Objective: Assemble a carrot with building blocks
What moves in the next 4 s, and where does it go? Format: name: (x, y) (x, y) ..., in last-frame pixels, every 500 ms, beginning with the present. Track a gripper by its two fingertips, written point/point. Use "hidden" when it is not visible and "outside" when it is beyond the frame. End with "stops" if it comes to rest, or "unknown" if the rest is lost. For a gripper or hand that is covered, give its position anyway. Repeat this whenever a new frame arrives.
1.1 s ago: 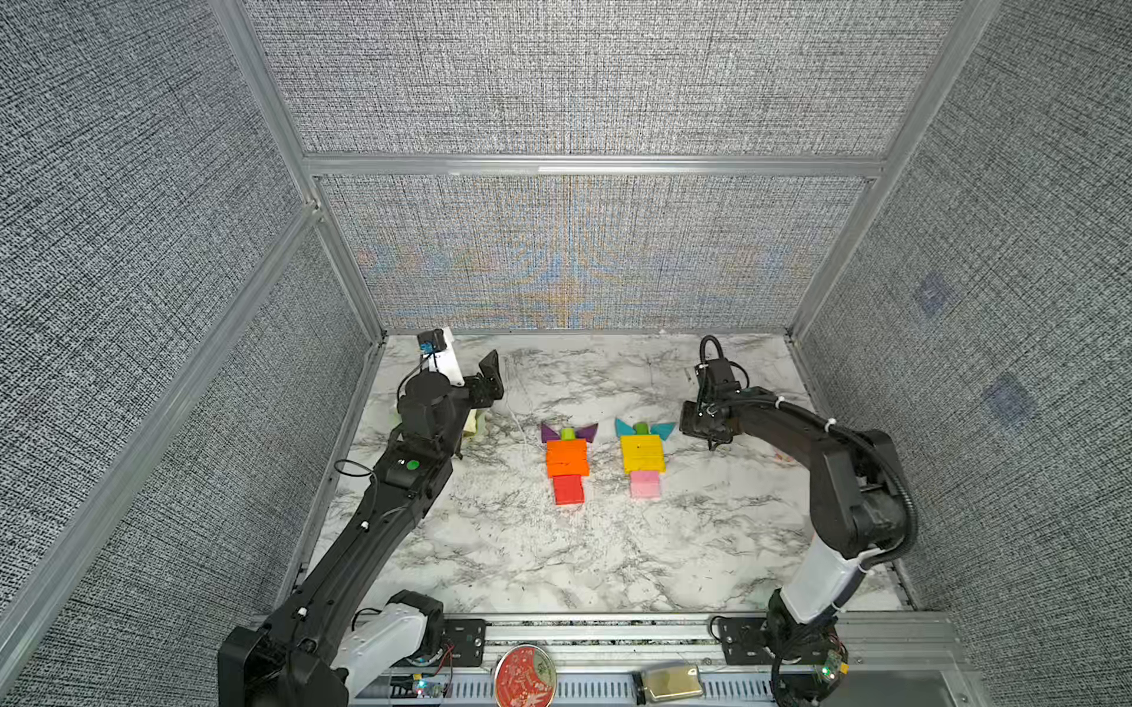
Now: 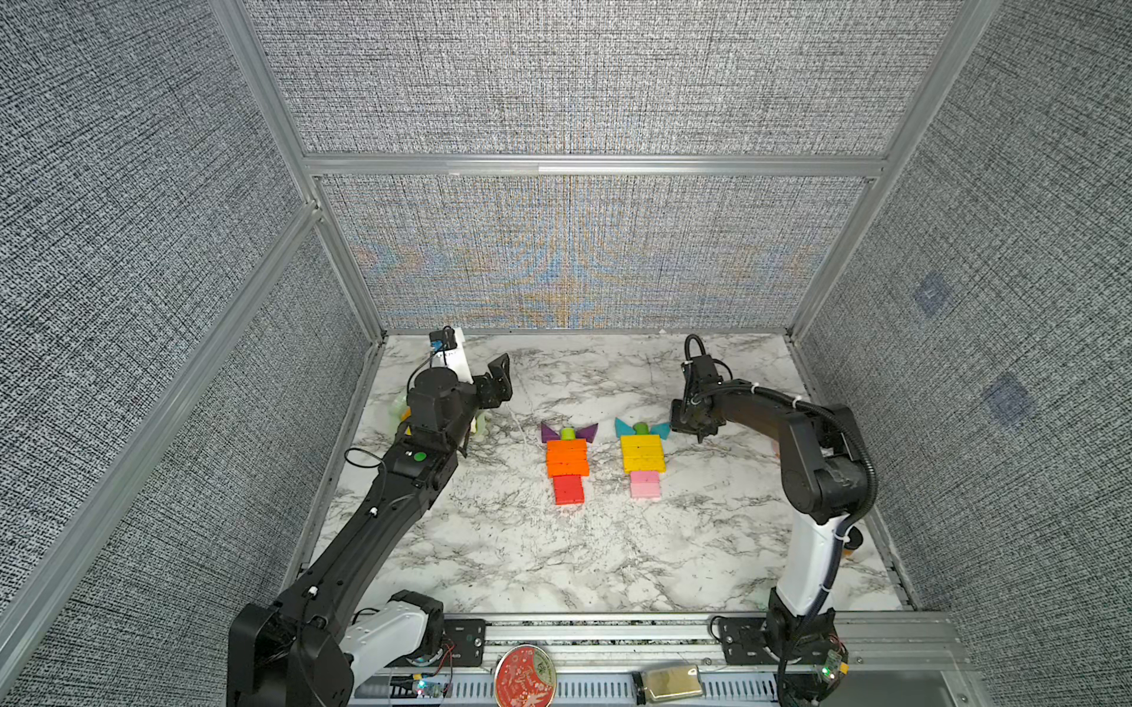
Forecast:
robot's left gripper: (467, 361)/(506, 357) (470, 361)/(509, 358) (460, 355)/(502, 350) (407, 446)/(457, 435) (391, 448)/(439, 438) (390, 437)/(439, 430) (405, 448)/(452, 442) (405, 433)/(451, 426) (406, 433)/(452, 427)
robot's right gripper: (673, 426)/(687, 428) (668, 426)/(683, 428) (675, 405)/(699, 408) (683, 419)/(727, 418) (710, 427)/(754, 425) (713, 421)/(757, 420) (716, 428)/(759, 428) (722, 446)/(765, 448) (729, 424)/(771, 428)

